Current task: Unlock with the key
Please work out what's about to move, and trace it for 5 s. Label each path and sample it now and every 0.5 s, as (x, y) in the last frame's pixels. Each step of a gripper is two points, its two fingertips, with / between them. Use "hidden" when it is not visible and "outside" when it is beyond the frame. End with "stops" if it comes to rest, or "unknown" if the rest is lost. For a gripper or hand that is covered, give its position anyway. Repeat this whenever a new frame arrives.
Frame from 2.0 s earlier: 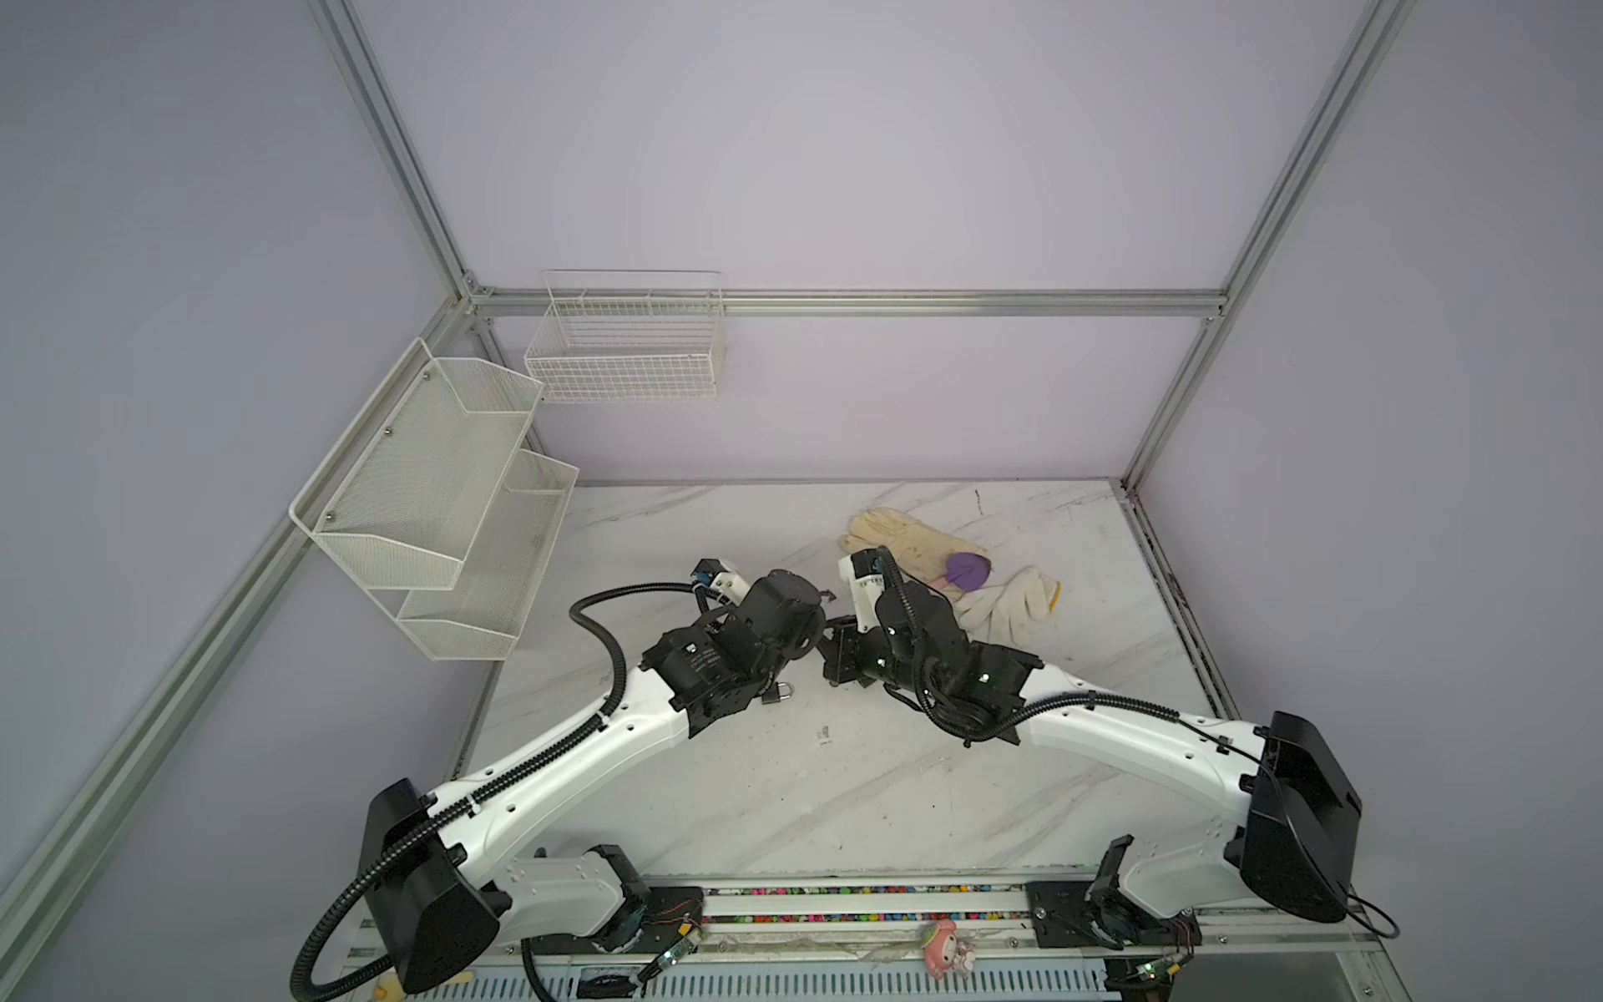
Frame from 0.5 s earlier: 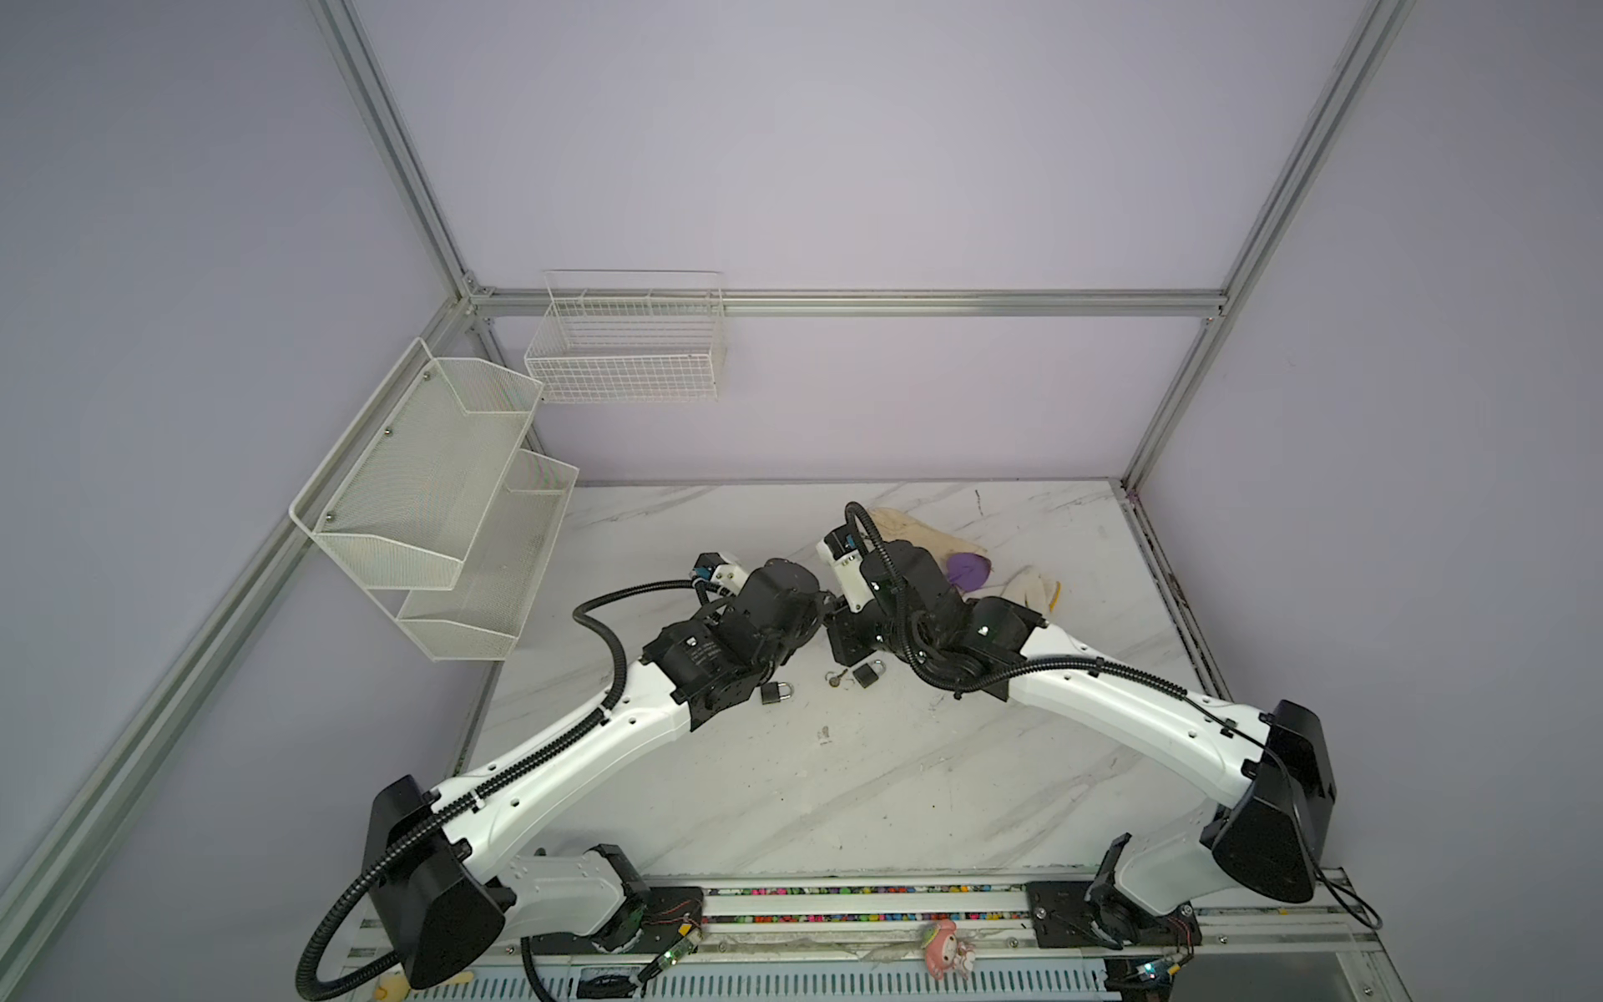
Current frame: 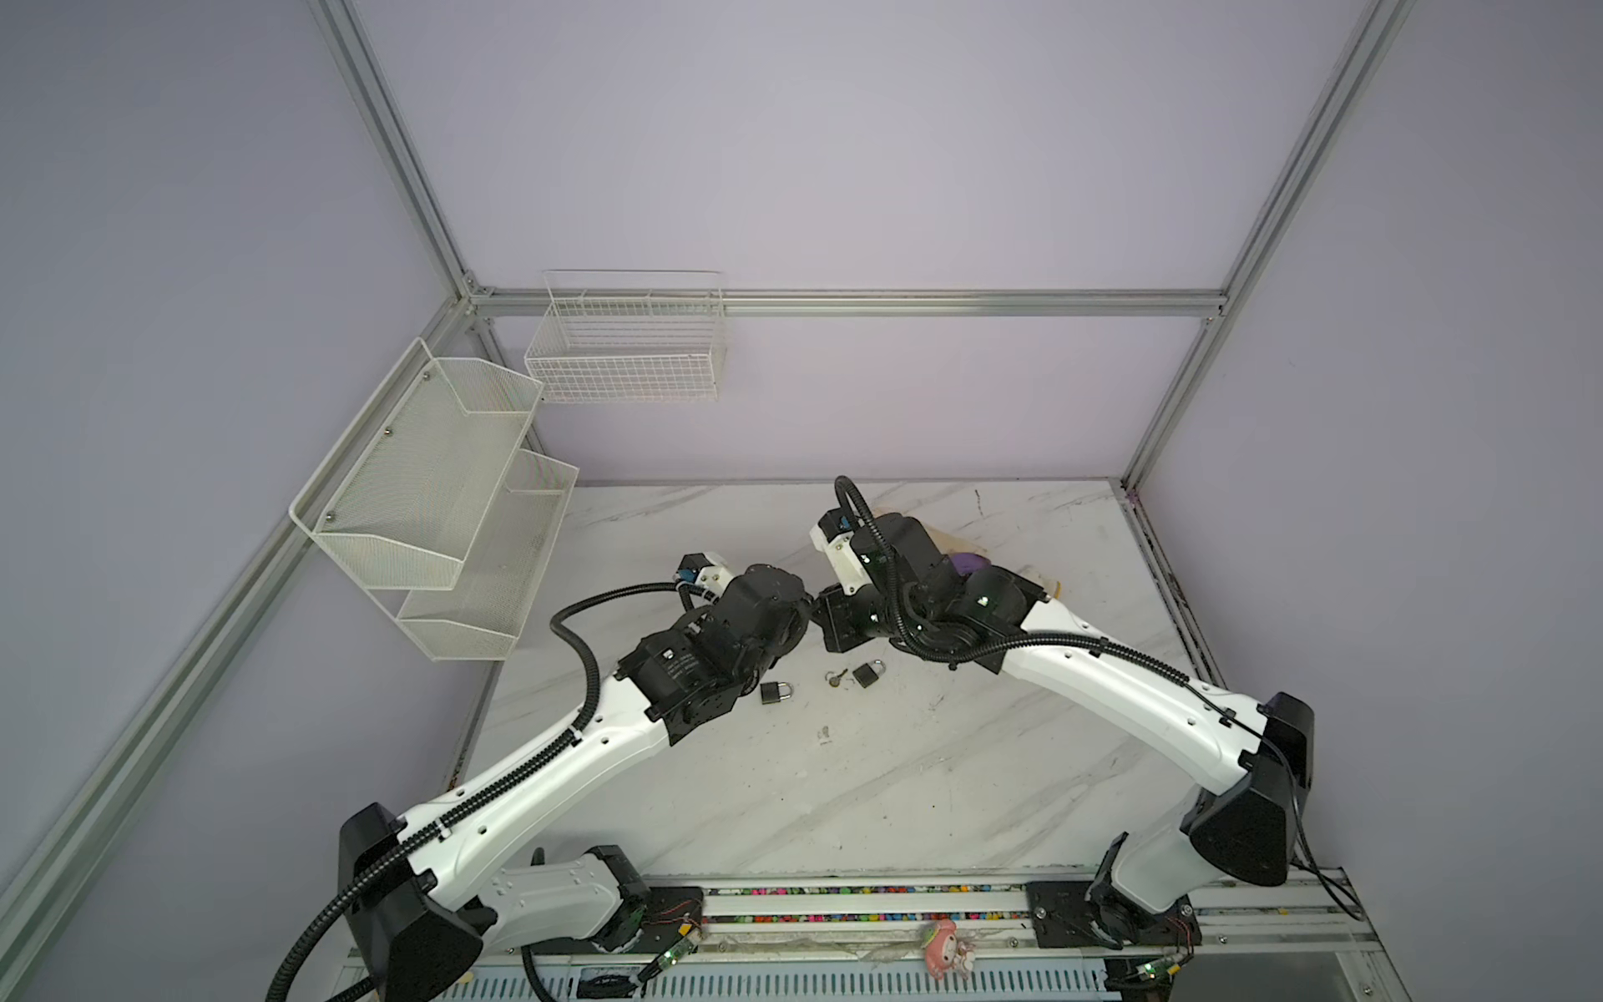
robot's left gripper: (795, 600)/(802, 588) (790, 600)/(794, 587) (786, 605)/(788, 592) (799, 596)/(802, 582) (799, 582)/(802, 569) (803, 580)/(809, 568) (773, 583)/(787, 580) (795, 609)/(808, 617) (805, 600)/(818, 610) (807, 603)/(819, 613) (818, 612)/(830, 620)
robot's right gripper: (810, 609)/(813, 608) (808, 604)/(811, 603) (797, 612)/(799, 611) (796, 599)/(798, 598) (798, 585)/(800, 586) (813, 579)/(827, 583) (857, 566)/(888, 562) (842, 563)/(883, 549) (813, 577)/(857, 558) (820, 581)/(864, 561) (881, 562)/(931, 549)

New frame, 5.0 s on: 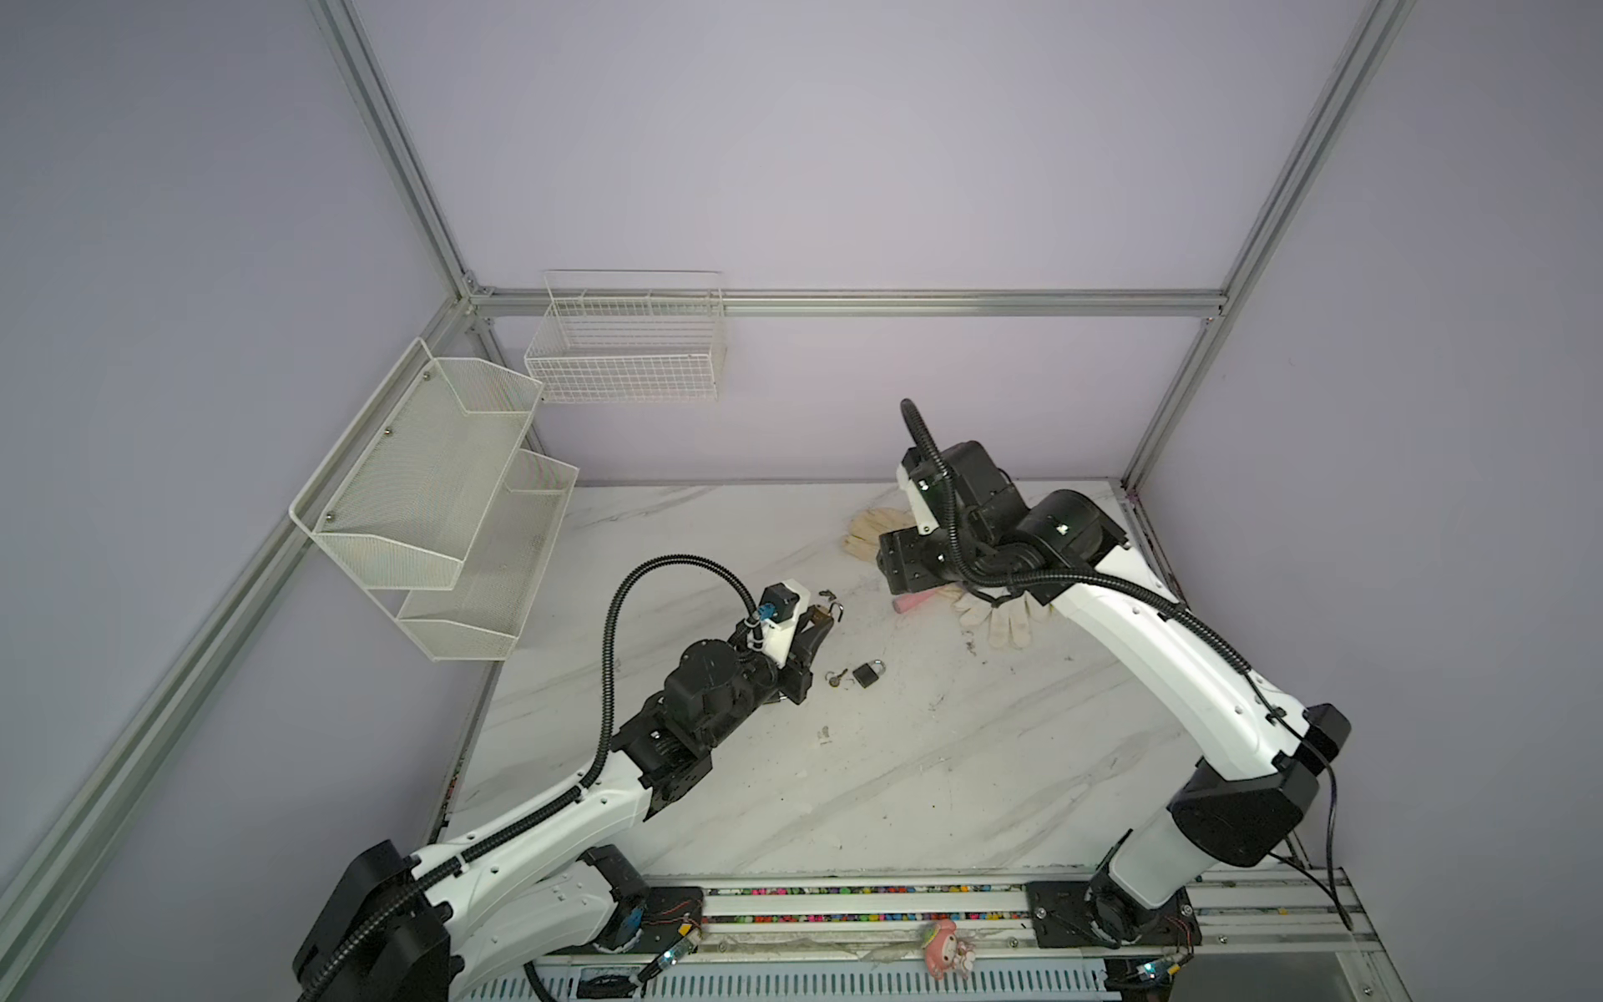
brass padlock: (827, 606) hidden hidden hidden (947, 709) stops
robot's left gripper: (818, 612)/(830, 620) (906, 661)/(919, 665) (931, 698)/(945, 699) (940, 707)/(953, 708) (925, 678)/(964, 679) (770, 610)/(812, 602) (707, 612)/(751, 601) (697, 628)/(738, 614) (700, 632)/(740, 616) stops
robot's right gripper: (881, 562)/(931, 549) (980, 562)/(1038, 576) (1024, 564)/(1075, 591) (1028, 560)/(1078, 588) (1018, 552)/(1066, 576) (878, 625)/(924, 630) (788, 653)/(832, 655) (794, 663)/(825, 663) (798, 686)/(826, 682) (815, 695)/(846, 691) (818, 696)/(849, 699)

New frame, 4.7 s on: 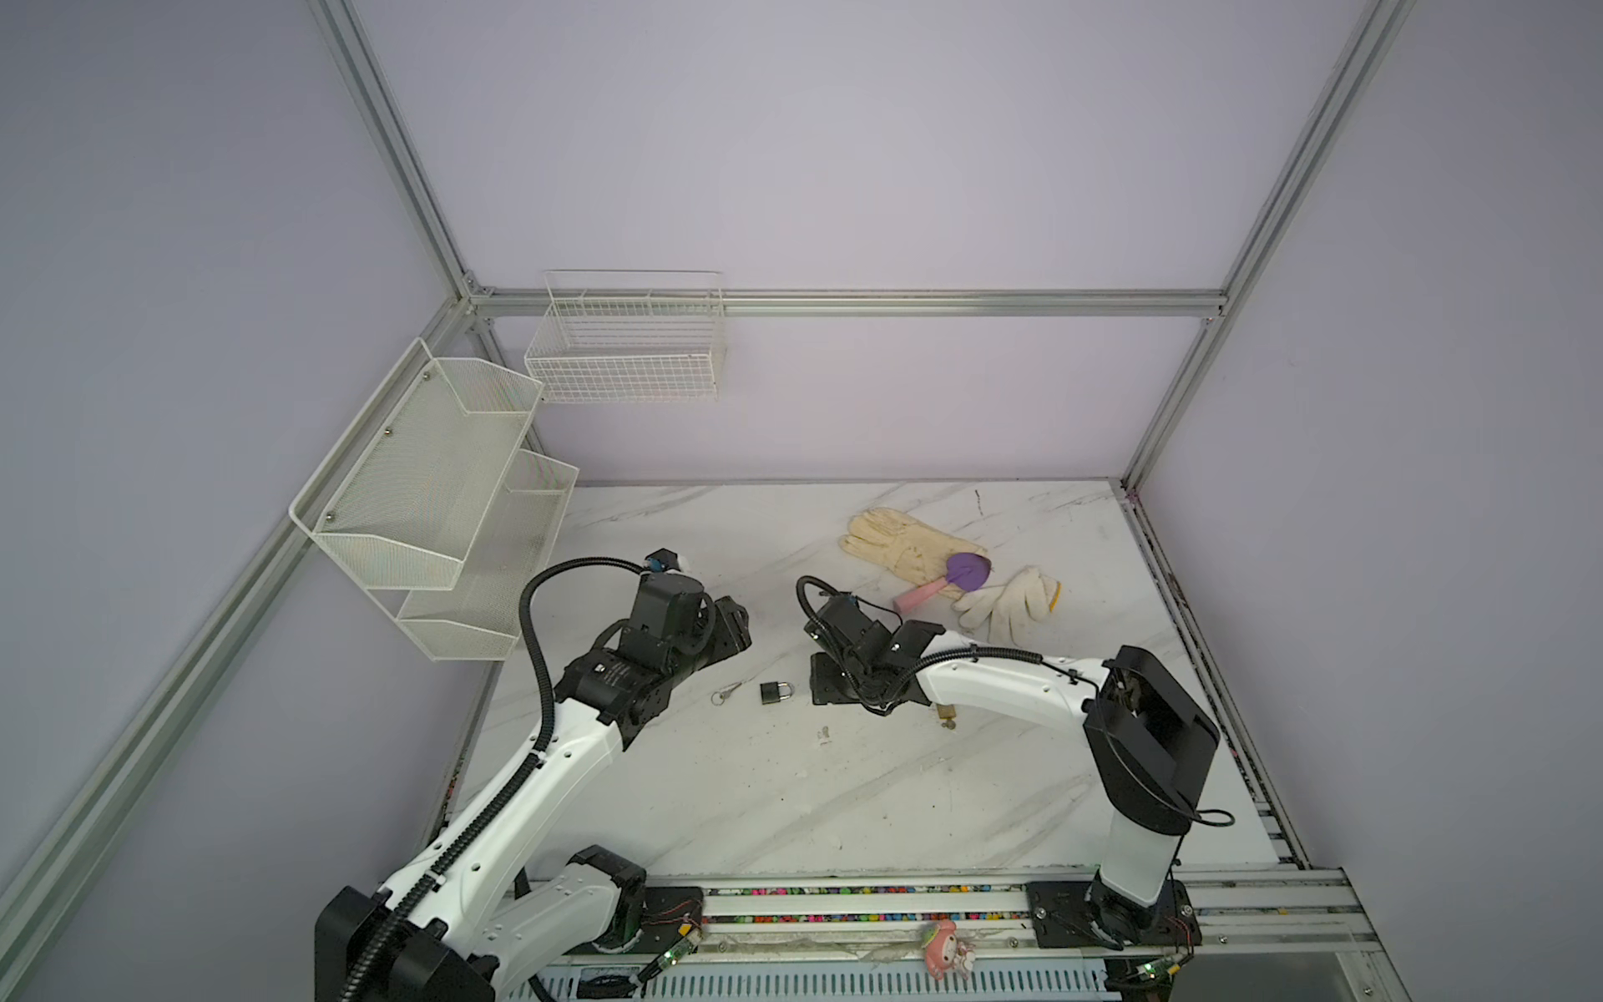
robot's left gripper: (706, 629)/(744, 612) (714, 631)/(752, 615) (715, 631)/(753, 616) (718, 634)/(756, 619) (728, 636)/(763, 617) (755, 641)/(774, 610) (782, 615)/(779, 574) (806, 607)/(794, 566) (790, 591)/(778, 564) (784, 579)/(782, 576) (782, 579)/(781, 577)
robot's right gripper: (812, 684)/(843, 683) (823, 696)/(851, 700) (829, 692)/(849, 695) (837, 689)/(841, 690) (845, 681)/(846, 681) (844, 641)/(846, 641) (821, 606)/(823, 606) (798, 588)/(799, 588) stops

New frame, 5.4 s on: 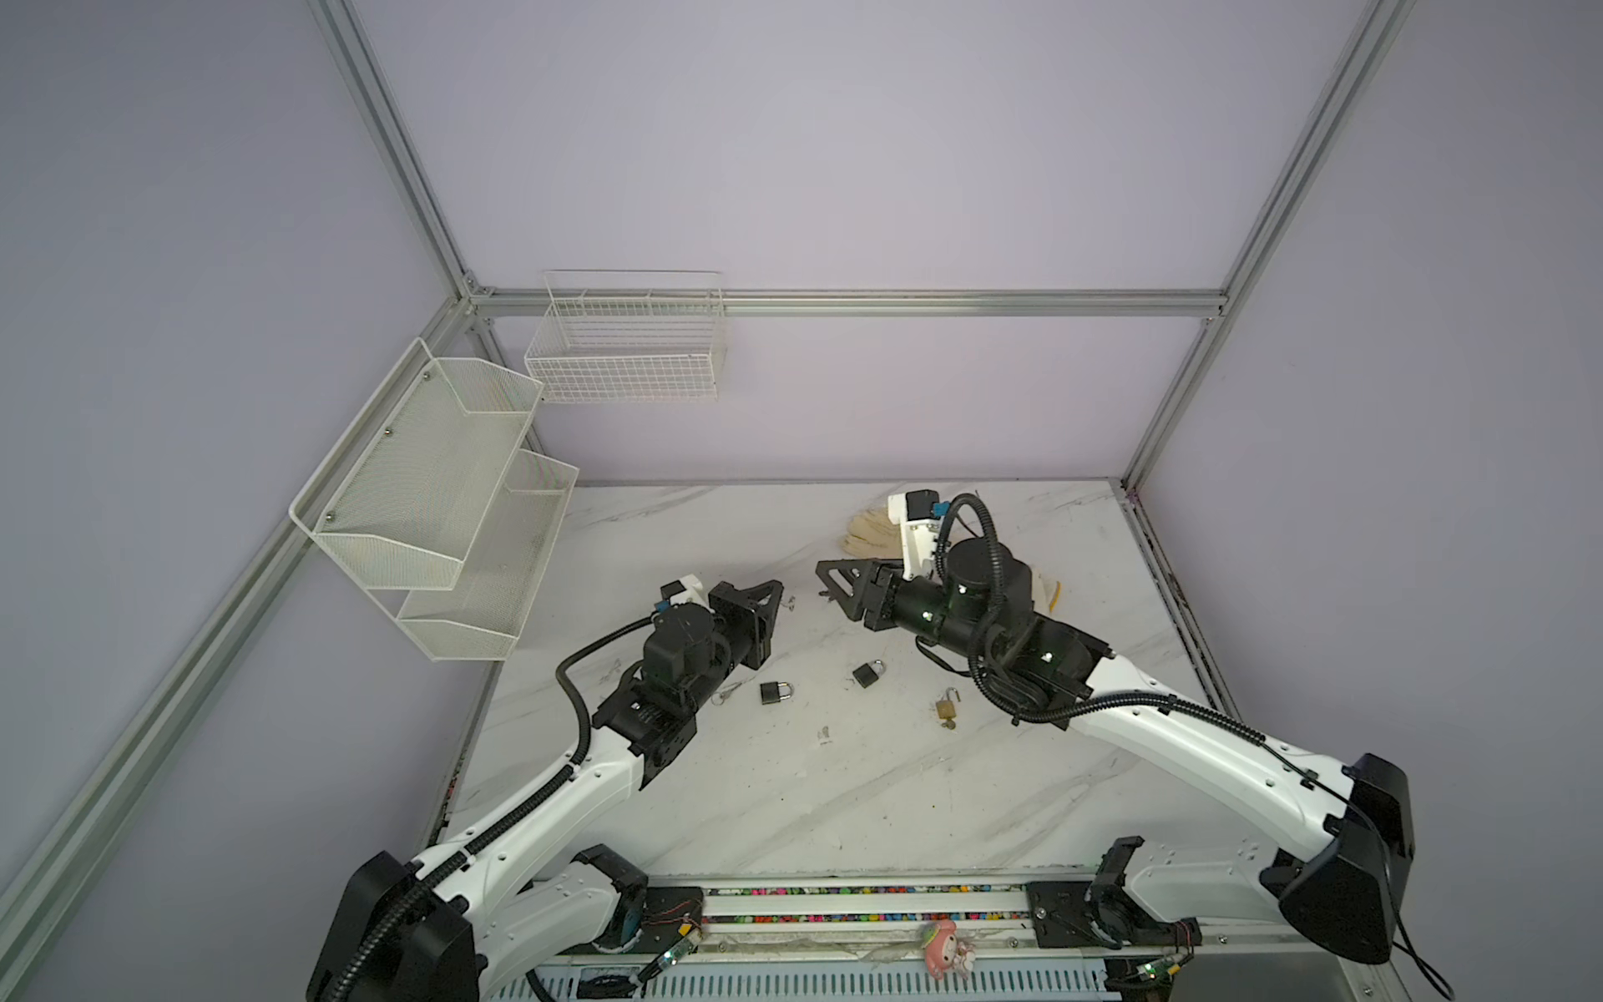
silver key with ring: (789, 599) (807, 582) (829, 574) (832, 574) (834, 574) (841, 574) (891, 586) (938, 651) stops
robot's left gripper: (778, 584)/(778, 582) (806, 552)/(807, 551) (832, 542)/(834, 542) (843, 544)/(844, 544) (843, 541)/(844, 542) (839, 542)/(846, 544) (811, 579)/(841, 579) (848, 644)/(885, 654) (861, 659)/(896, 681) stops
robot's right gripper: (821, 566)/(842, 565) (855, 582)/(866, 586) (841, 580)/(844, 583) (831, 579)/(831, 581) (833, 577)/(832, 578) (834, 577)/(835, 578) (905, 595)/(906, 595) (947, 658)/(948, 659) stops

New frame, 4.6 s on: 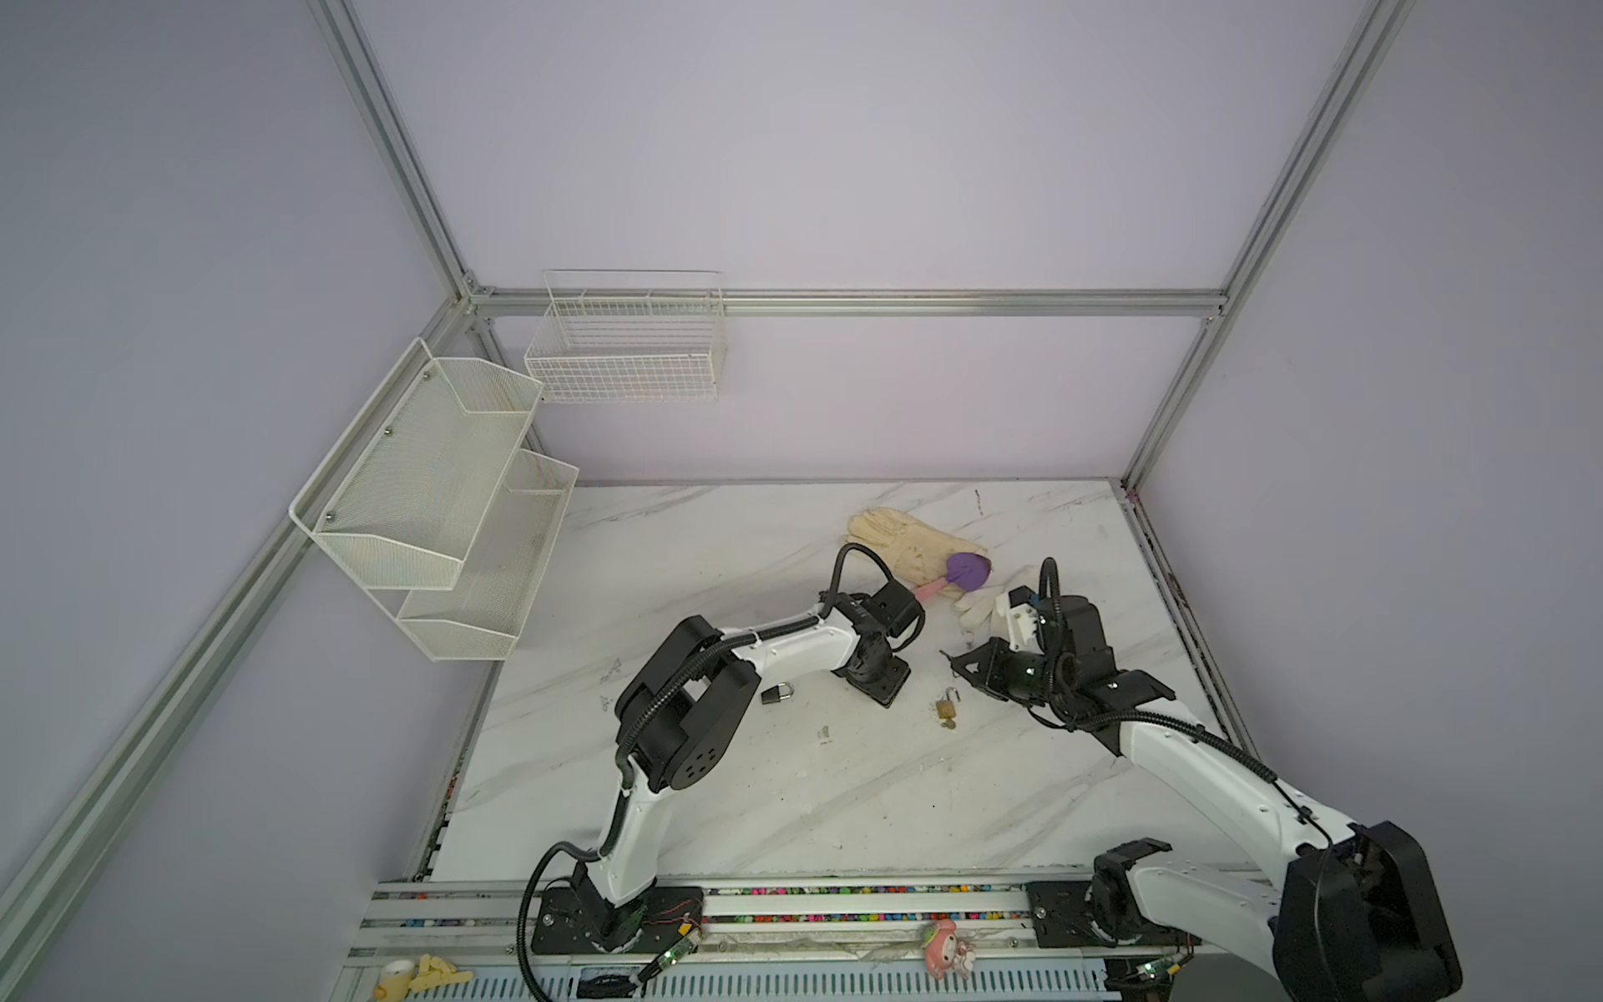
silver key with ring: (947, 656) (947, 656) (949, 649) (956, 635) (925, 640) (877, 654) (855, 655) stops
robot's left gripper: (860, 673)/(892, 692) (859, 670)/(884, 682) (863, 672)/(880, 679) (853, 667)/(870, 667) (836, 648)/(851, 637) (837, 647)/(848, 632) stops
robot's right gripper: (955, 664)/(957, 665) (955, 664)/(957, 665) (955, 661)/(957, 661) (964, 628)/(965, 628) (935, 645)/(937, 645) (882, 668)/(884, 668) (860, 667)/(862, 667) stops

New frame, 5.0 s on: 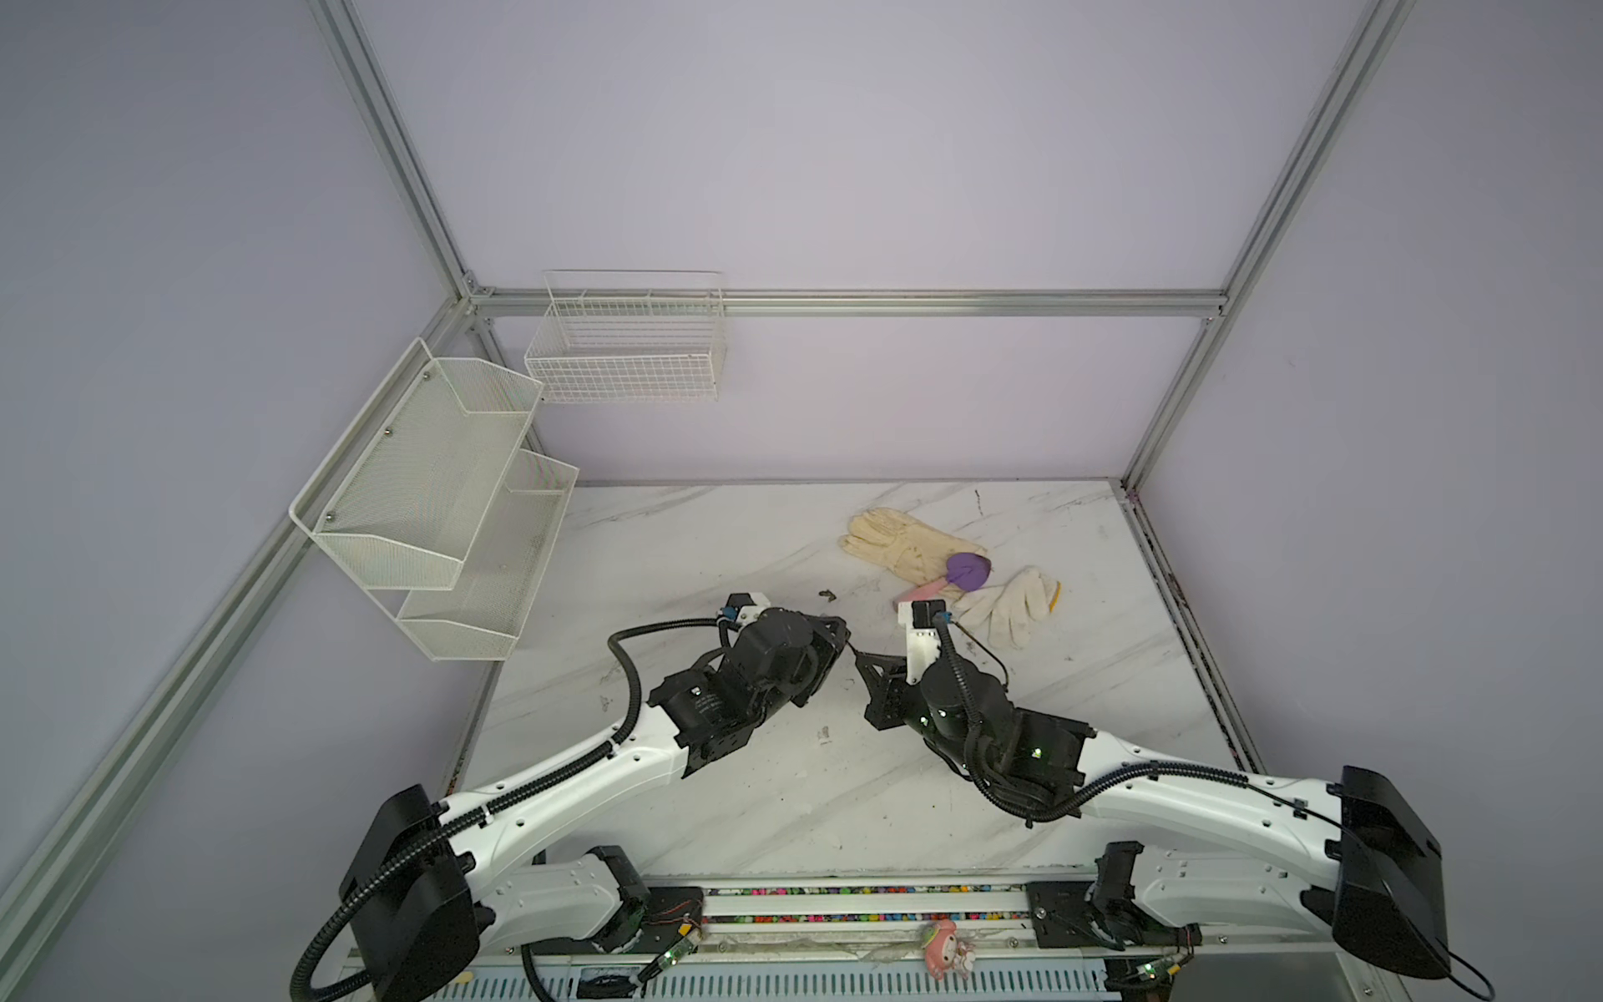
robot's left gripper: (834, 639)/(842, 623) (828, 642)/(838, 627) (822, 643)/(832, 628) (817, 641)/(825, 625) (809, 636)/(817, 620) (812, 626)/(819, 609) (805, 633)/(813, 617) (797, 645)/(807, 630) (796, 645)/(806, 630) (788, 646)/(796, 629) (783, 622)/(787, 605)
robot's right gripper: (859, 658)/(862, 658) (850, 662)/(852, 662) (841, 660)/(843, 660) (834, 656)/(836, 656) (822, 650)/(824, 650) (825, 638)/(827, 638) (824, 647)/(826, 648) (823, 658)/(825, 659) (825, 656)/(827, 656) (811, 651)/(813, 651) (798, 631)/(801, 631)

